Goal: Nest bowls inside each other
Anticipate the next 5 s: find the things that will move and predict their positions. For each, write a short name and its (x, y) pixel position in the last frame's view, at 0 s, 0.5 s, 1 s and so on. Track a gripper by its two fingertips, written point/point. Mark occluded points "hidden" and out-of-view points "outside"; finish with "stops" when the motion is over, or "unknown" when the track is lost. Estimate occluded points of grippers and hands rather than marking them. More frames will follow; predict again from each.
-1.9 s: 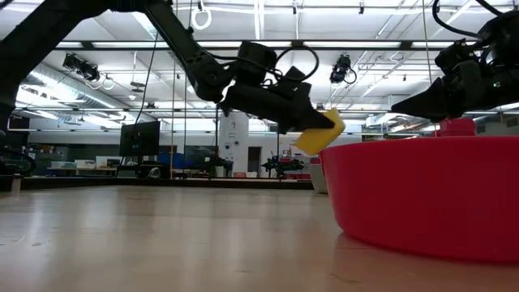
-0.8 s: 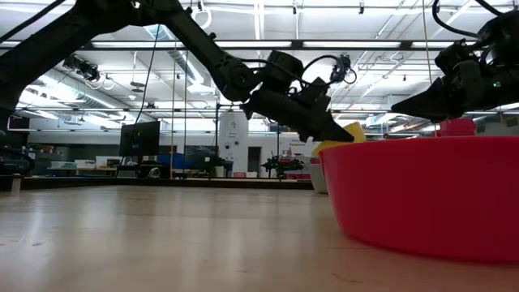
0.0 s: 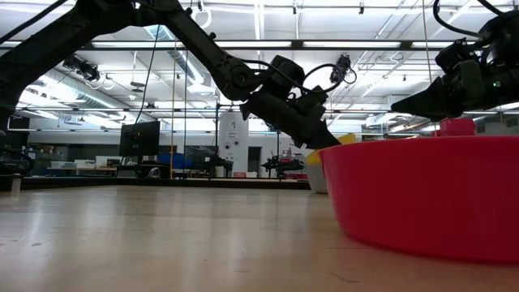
yellow bowl: (332, 152) (332, 152) hidden (327, 170) (326, 170) (323, 170) hidden hidden hidden hidden hidden
large white bowl: (343, 178) (342, 178) (337, 178) (329, 178) stops
robot's left gripper: (345, 152)/(345, 152) (343, 149)/(343, 149) (353, 175)/(353, 175) (334, 176)/(334, 176) (336, 174)/(338, 175) (331, 171)/(337, 173) (330, 157)/(335, 158) (323, 145)/(328, 146) (307, 69)/(309, 60) (226, 43)/(223, 27) (182, 68)/(164, 39)
robot's right gripper: (392, 109)/(392, 109) (392, 109)/(392, 109) (393, 109)/(393, 109) (393, 114)/(393, 114) stops

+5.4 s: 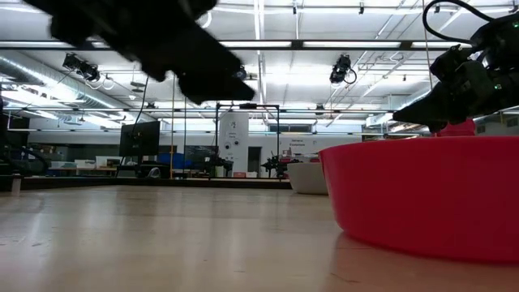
red bowl: (454, 198) (454, 198) (454, 198) (454, 198) (454, 198) (454, 198) (430, 194) (423, 195) (415, 186) (411, 139) (371, 104)
robot's left gripper: (254, 94)/(241, 66) (299, 90)/(300, 53) (369, 130)/(389, 96) (368, 150)/(392, 113) (356, 162)/(382, 132) (352, 165)/(379, 136) (355, 209)/(386, 187) (365, 199)/(394, 182) (370, 191)/(371, 190) (401, 137)/(401, 137) (343, 83)/(343, 83)

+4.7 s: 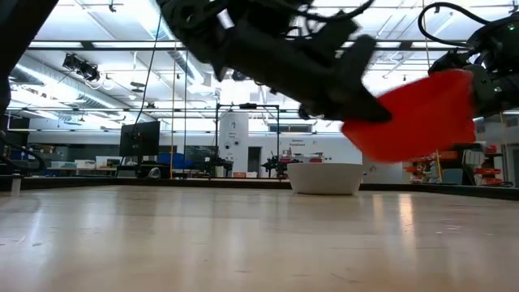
red bowl: (410, 117) (344, 95) (327, 96) (321, 102) (330, 123) (340, 144) (327, 151) (323, 154) (317, 157) (315, 160) (316, 168)
robot's left gripper: (387, 119)/(387, 119) (331, 94)/(331, 94) (320, 102)/(320, 102) (317, 108)/(317, 108) (320, 112)/(320, 112) (333, 147)/(333, 147) (323, 151)/(323, 151) (317, 154)/(317, 154) (311, 156)/(311, 156) (308, 158)/(308, 158) (314, 154)/(319, 152)
robot's right gripper: (395, 122)/(395, 123) (395, 123)/(394, 123) (420, 79)/(419, 80) (420, 64)/(419, 65) stops

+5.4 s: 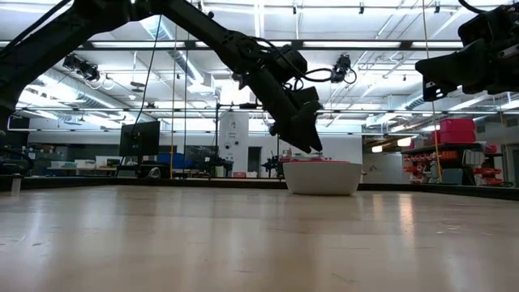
purple bowl: hidden hidden hidden hidden hidden hidden hidden hidden (139, 70) (228, 78) (295, 104)
robot's left gripper: (310, 151)/(321, 149) (305, 139)/(312, 136) (239, 107)/(243, 100) (105, 106)/(88, 69) outside outside outside outside (136, 91)/(135, 91) (252, 92)/(252, 92) (295, 102)/(295, 102)

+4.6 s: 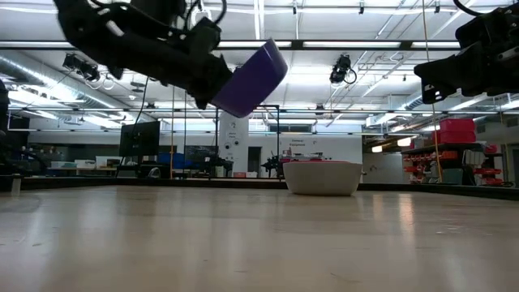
purple bowl: (250, 80) (307, 110) (316, 132) (307, 143) (307, 138) (309, 143) (310, 148) (312, 150) (312, 151) (309, 158) (307, 167)
robot's left gripper: (258, 95)/(258, 94) (306, 116)/(306, 116) (312, 140)/(312, 140) (306, 148)/(306, 148) (305, 142)/(305, 142) (309, 156)/(309, 156) (309, 157)/(309, 157) (309, 156)/(309, 156) (307, 157)/(307, 157) (305, 158)/(306, 157) (301, 159)/(307, 157)

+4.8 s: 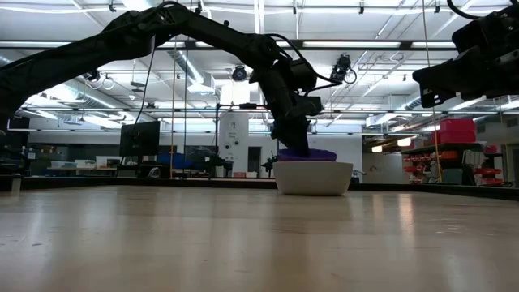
robot's left gripper: (303, 159)/(306, 157) (300, 140)/(307, 136) (298, 62)/(301, 48) (269, 15)/outside (207, 41)/(205, 19) (159, 119)/(154, 106) (156, 84)/(148, 70) (141, 77)/(136, 65) (141, 76)/(136, 68) (139, 103)/(137, 97) (140, 109)/(139, 104)
robot's right gripper: (415, 77)/(414, 78) (415, 77)/(414, 78) (415, 77)/(414, 78) (415, 77)/(414, 78) (415, 76)/(414, 77) (415, 79)/(414, 79) (415, 82)/(413, 82) (414, 84)/(413, 85) (414, 88)/(412, 89) (391, 114)/(391, 114) (391, 112)/(391, 112)

